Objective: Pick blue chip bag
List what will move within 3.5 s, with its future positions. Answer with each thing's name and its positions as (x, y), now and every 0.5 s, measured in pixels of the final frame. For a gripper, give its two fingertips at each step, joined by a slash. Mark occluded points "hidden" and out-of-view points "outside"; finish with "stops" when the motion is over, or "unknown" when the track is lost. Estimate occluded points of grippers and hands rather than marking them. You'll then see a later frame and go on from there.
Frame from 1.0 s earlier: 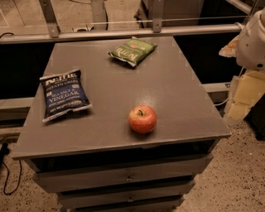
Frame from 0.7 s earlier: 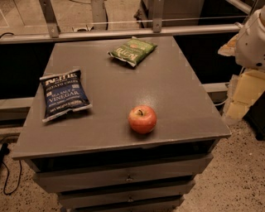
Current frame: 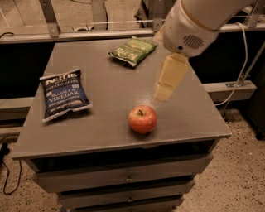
blue chip bag: (65, 95) (65, 95) (65, 95) (65, 95) (65, 95) (64, 94) (66, 87) (68, 81)
robot gripper: (160, 101)/(154, 40) (111, 100)/(118, 40) (75, 104)/(90, 50) (61, 113)/(80, 65) (57, 118)/(77, 75) (58, 112)/(73, 85) (62, 96)/(70, 84) (65, 84)/(69, 79)

